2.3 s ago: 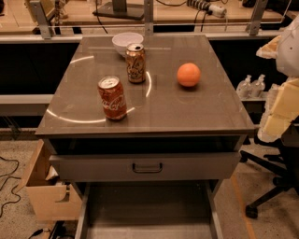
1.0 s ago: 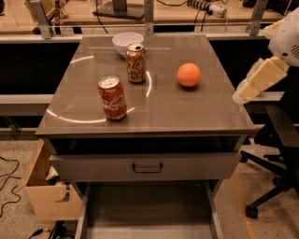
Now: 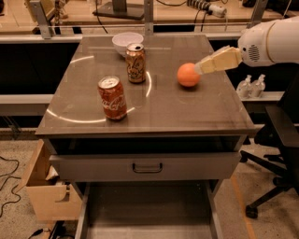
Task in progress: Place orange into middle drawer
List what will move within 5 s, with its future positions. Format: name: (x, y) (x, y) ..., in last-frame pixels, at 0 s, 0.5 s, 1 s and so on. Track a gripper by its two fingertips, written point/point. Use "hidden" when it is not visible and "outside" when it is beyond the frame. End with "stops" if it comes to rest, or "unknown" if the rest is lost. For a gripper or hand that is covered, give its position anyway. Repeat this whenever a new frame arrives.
orange: (189, 75) (189, 75) (189, 75) (189, 75) (189, 75) (189, 75) (188, 72) (188, 72) (187, 72) (187, 67) (190, 55)
robot gripper with cream fingers: (197, 69)/(242, 32) (195, 72)/(238, 39) (190, 80)/(225, 53) (185, 88)/(213, 63) (180, 91)/(206, 66) (177, 87)/(199, 64) (176, 77)/(184, 63) (176, 77)/(183, 64) (175, 77)/(182, 64) (175, 73)/(182, 59) (178, 63)/(184, 49)

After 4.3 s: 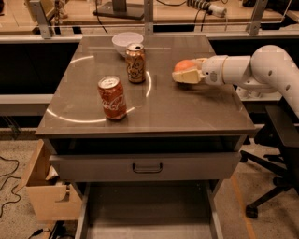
orange: (186, 71) (189, 59) (195, 56) (204, 64) (214, 85) (224, 104) (224, 111) (225, 143) (218, 178) (211, 199) (206, 198)
robot gripper with cream fingers: (174, 77)/(181, 63) (177, 67)/(183, 52) (183, 66)/(189, 50) (191, 76)/(197, 58) (199, 98)/(206, 77) (207, 118)/(214, 95) (207, 124)/(214, 101) (209, 160)/(216, 135) (204, 195)/(210, 171) (197, 215)/(203, 193) (192, 214)/(199, 193)

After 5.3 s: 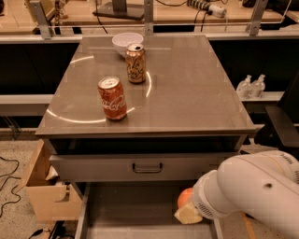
orange: (189, 200) (169, 202) (153, 204) (149, 210) (149, 209) (153, 209) (157, 212) (156, 215) (155, 219) (154, 221) (154, 221)
robot gripper with cream fingers: (177, 216)/(183, 195) (158, 217)/(164, 198) (142, 218)/(149, 200) (139, 224)/(146, 206) (140, 222)/(147, 204) (145, 223)/(151, 205) (149, 225)/(155, 208) (149, 229)/(154, 211) (148, 232)/(153, 215) (148, 234)/(152, 217) (148, 234)/(152, 217)

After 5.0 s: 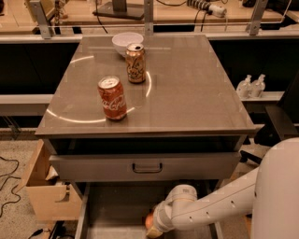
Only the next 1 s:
robot gripper with cream fingers: (148, 234)/(152, 217) (148, 236)/(153, 214) (149, 237)/(157, 205)

